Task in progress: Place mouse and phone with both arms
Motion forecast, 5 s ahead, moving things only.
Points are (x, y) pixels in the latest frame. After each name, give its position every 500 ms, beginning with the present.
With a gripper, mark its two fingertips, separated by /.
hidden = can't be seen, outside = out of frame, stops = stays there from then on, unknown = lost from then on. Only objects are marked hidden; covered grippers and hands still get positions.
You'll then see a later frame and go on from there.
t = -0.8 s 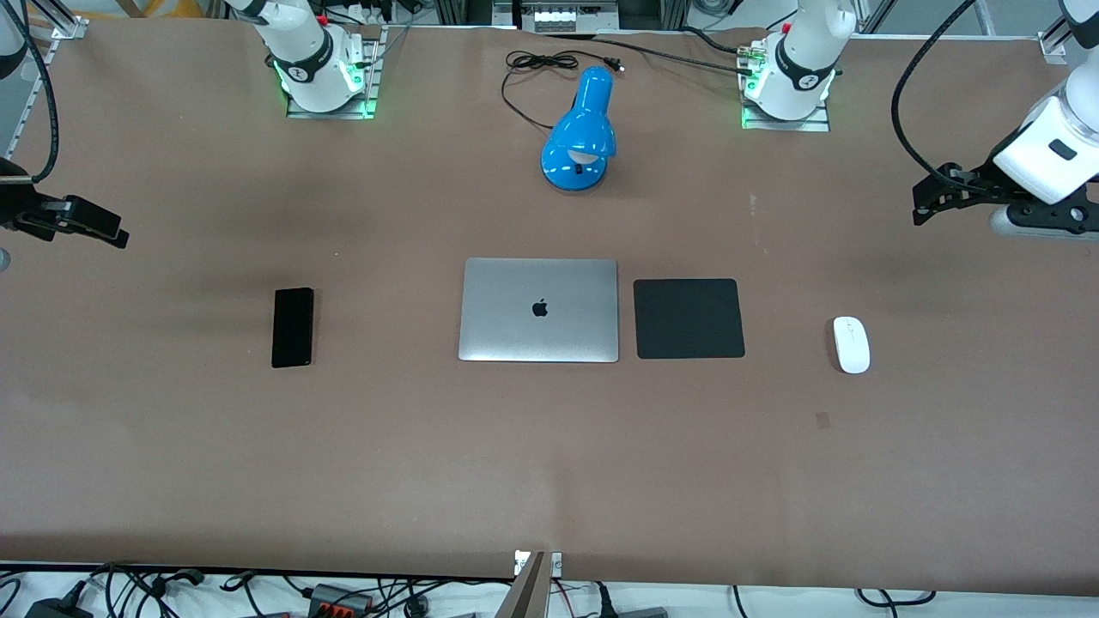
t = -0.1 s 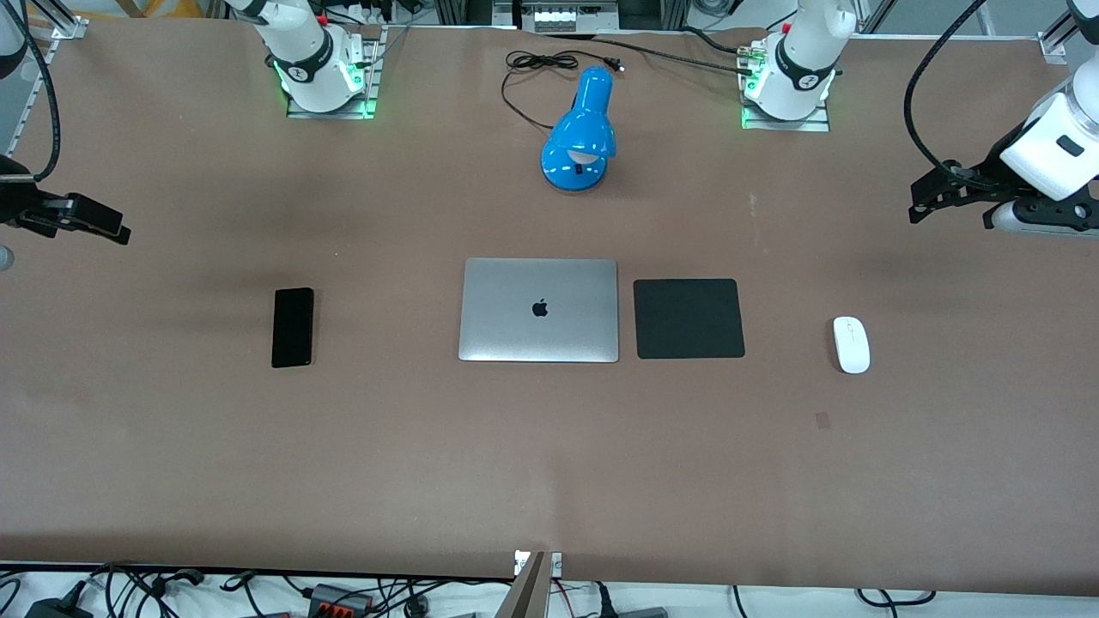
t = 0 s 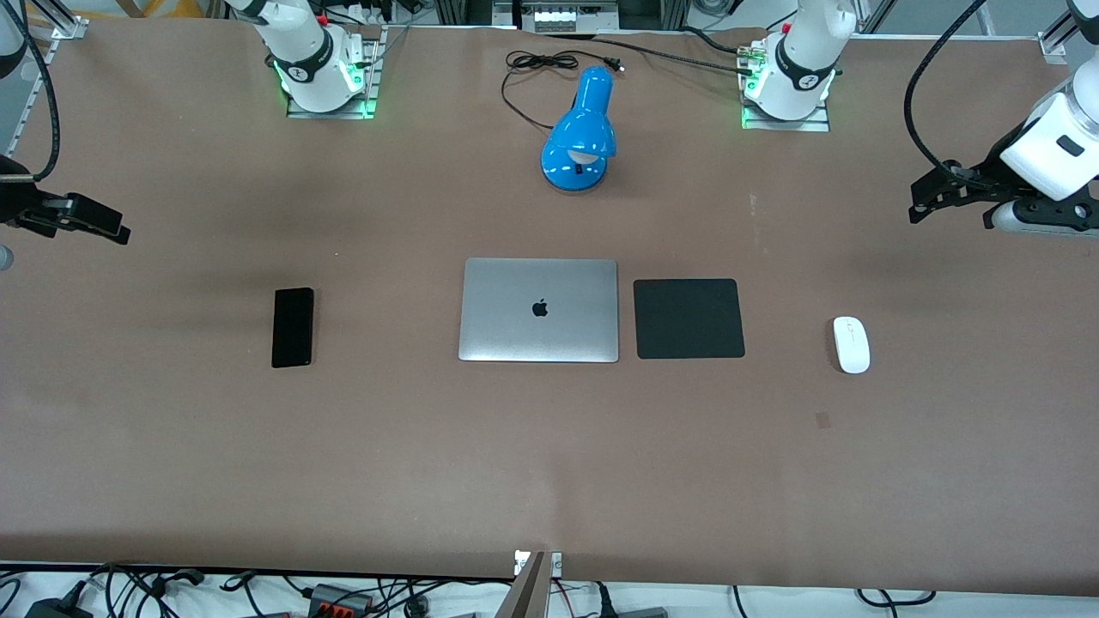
black smartphone: (292, 328) (292, 328) (292, 328) (292, 328) (292, 328) (292, 328) (292, 328) (312, 331) (373, 341) (391, 337) (405, 333)
white computer mouse: (850, 343) (850, 343) (850, 343) (850, 343) (850, 343) (850, 343) (850, 343) (834, 338) (780, 321) (733, 318) (694, 316)
robot's left gripper: (914, 218)/(981, 222) (914, 215)/(982, 221) (904, 233)/(967, 236) (870, 313)/(922, 312) (847, 344)/(894, 345) (833, 346)/(878, 346) (833, 352)/(861, 352) (835, 349)/(864, 350) (746, 323)/(777, 324) (683, 319)/(711, 321) (680, 320)/(707, 321)
robot's right gripper: (59, 231)/(124, 238) (82, 236)/(144, 241) (199, 311)/(249, 312) (245, 314)/(291, 311) (257, 311)/(301, 307) (262, 316)/(305, 313) (268, 320)/(311, 316) (274, 324)/(309, 321) (371, 332)/(407, 328) (392, 325)/(426, 323) (381, 338)/(422, 346)

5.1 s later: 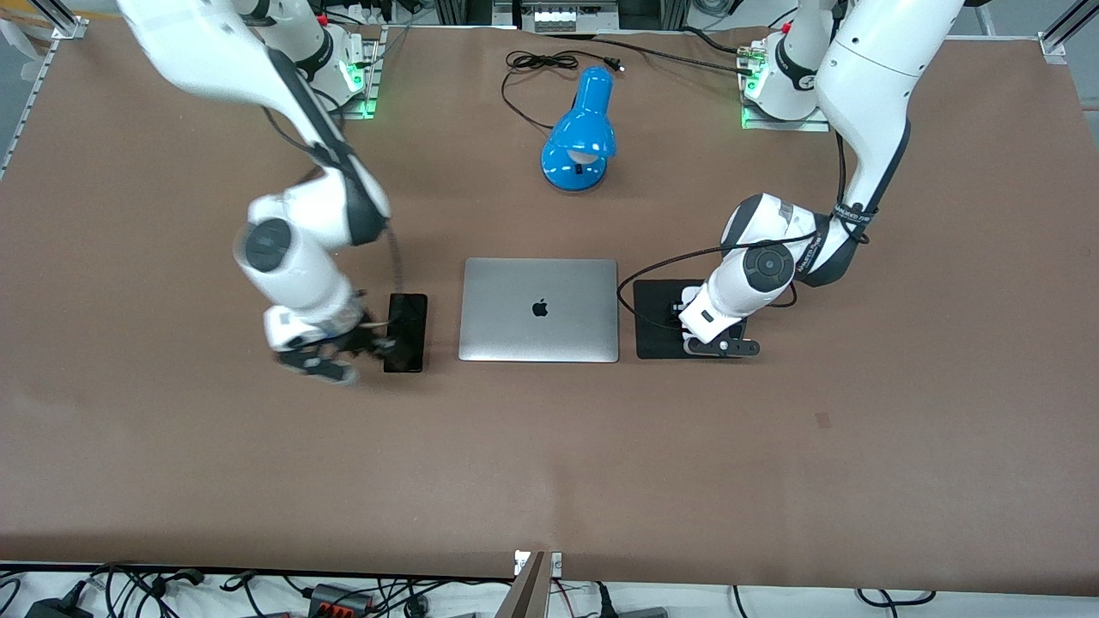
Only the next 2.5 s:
robot's left gripper: (679, 320)/(707, 321) (685, 325)/(731, 326) (760, 296)/(818, 295) (867, 243)/(936, 240) (934, 231)/(1004, 233) (921, 224)/(989, 226)
robot's right gripper: (354, 354)/(396, 368) (183, 333)/(224, 363) (99, 239)/(151, 267) (69, 221)/(125, 243) (73, 227)/(134, 240) (73, 232)/(133, 245)

